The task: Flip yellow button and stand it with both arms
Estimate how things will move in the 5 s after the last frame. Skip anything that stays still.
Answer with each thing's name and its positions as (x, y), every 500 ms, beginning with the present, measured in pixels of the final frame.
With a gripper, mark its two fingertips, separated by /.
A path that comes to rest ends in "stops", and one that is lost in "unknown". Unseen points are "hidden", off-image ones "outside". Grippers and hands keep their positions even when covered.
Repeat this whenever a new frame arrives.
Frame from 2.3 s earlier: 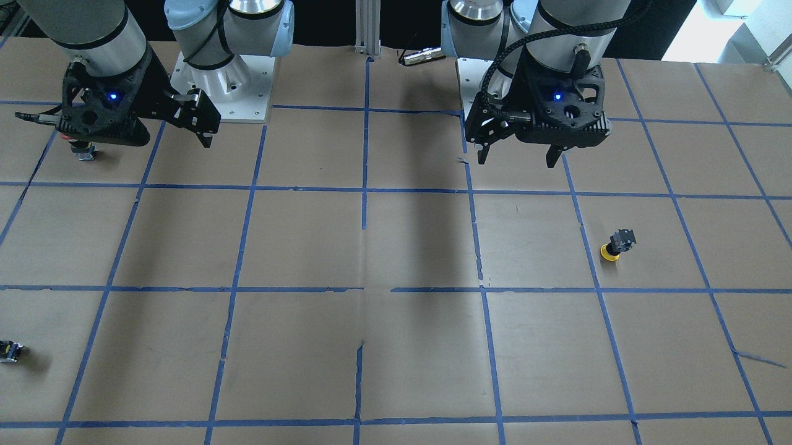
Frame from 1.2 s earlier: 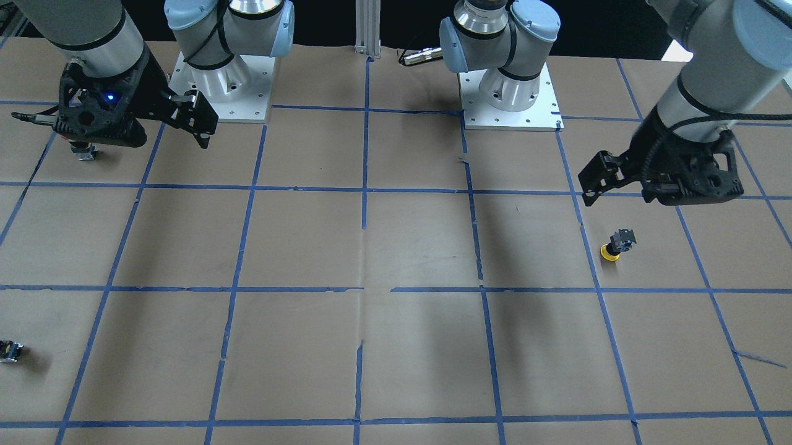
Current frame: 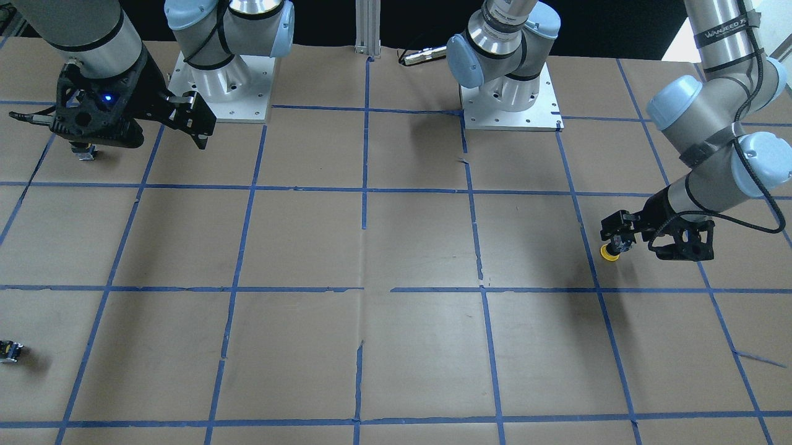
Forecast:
yellow push button: (618, 245) (618, 245) (616, 246) (595, 253) (526, 249) (472, 234) (422, 217) (389, 178) (368, 132) (356, 84) (344, 35)
robot's left gripper: (641, 234)/(603, 233) (642, 234)/(607, 233) (631, 234)/(617, 234) (612, 239)/(598, 238) (546, 237)/(534, 232) (482, 218)/(469, 213) (441, 204)/(430, 198) (408, 182)/(401, 173) (383, 109)/(384, 91) (360, 45)/(366, 24) (360, 29)/(367, 6)
robot's right gripper: (202, 144)/(143, 137) (202, 145)/(143, 138) (202, 145)/(143, 138) (204, 156)/(149, 143) (216, 159)/(172, 138) (222, 160)/(197, 130) (240, 155)/(229, 118) (246, 158)/(242, 115) (259, 164)/(261, 116) (264, 149)/(272, 96) (274, 100)/(286, 50)

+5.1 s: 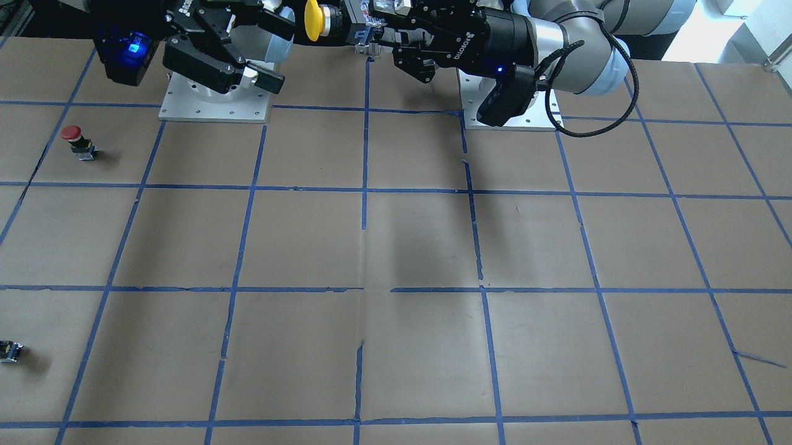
yellow push button: (342, 25) (342, 25) (342, 26) (342, 26) (340, 26) (338, 25) (338, 24) (338, 23) (338, 22) (308, 60) (274, 98)
robot's left gripper: (360, 28)/(366, 5) (360, 30)/(367, 8) (360, 31)/(367, 9) (360, 32)/(367, 10) (355, 31)/(361, 10) (354, 31)/(360, 9) (353, 30)/(360, 9) (353, 31)/(360, 9) (354, 35)/(363, 4) (358, 49)/outside (364, 67)/(353, 6)
robot's right gripper: (281, 87)/(292, 38) (300, 56)/(310, 7) (306, 41)/outside (303, 50)/(312, 5) (298, 47)/(307, 3) (309, 48)/(315, 2) (313, 46)/(318, 6) (320, 37)/(323, 16) (319, 36)/(322, 15) (311, 45)/(314, 24) (259, 106)/(257, 91)

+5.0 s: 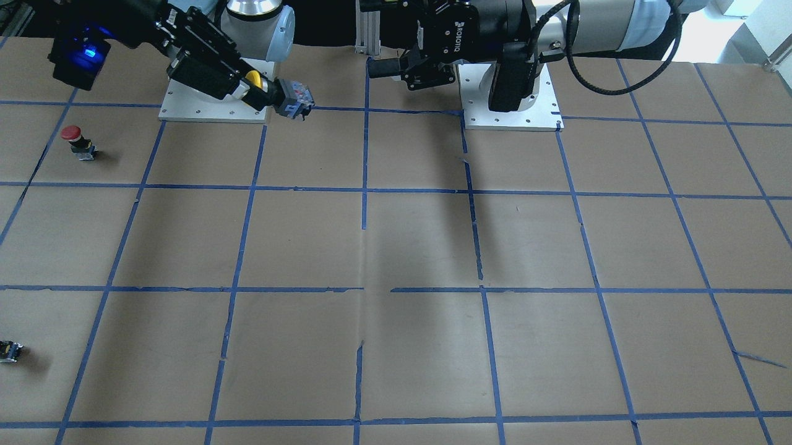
yellow push button: (280, 95) (197, 141) (114, 187) (59, 215) (35, 228) (36, 238) (38, 246) stops
robot's left gripper: (364, 65)/(355, 4) (377, 95)/(336, 46) (449, 146)/(396, 129) (524, 188)/(463, 186) (538, 196)/(477, 192) (536, 187)/(476, 183) stops
robot's right gripper: (265, 103)/(264, 87) (177, 142)/(163, 133) (109, 193)/(87, 189) (67, 211)/(46, 211) (43, 223)/(23, 224) (44, 232)/(26, 234) (45, 242)/(28, 244) (48, 241)/(31, 243) (50, 239)/(33, 242) (54, 233)/(15, 238) (27, 219)/outside

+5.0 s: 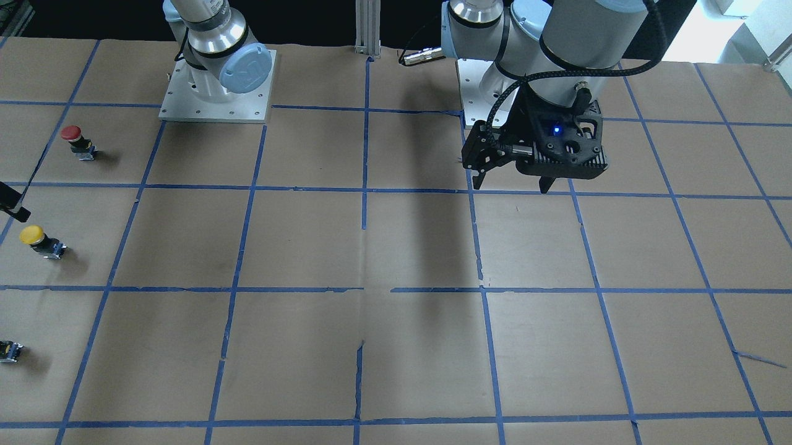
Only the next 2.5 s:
robot's right gripper: (29, 220)/outside (13, 217)/outside (95, 187)/(45, 174) (186, 146)/(129, 136) (197, 123)/(139, 113) (202, 134)/(143, 124)

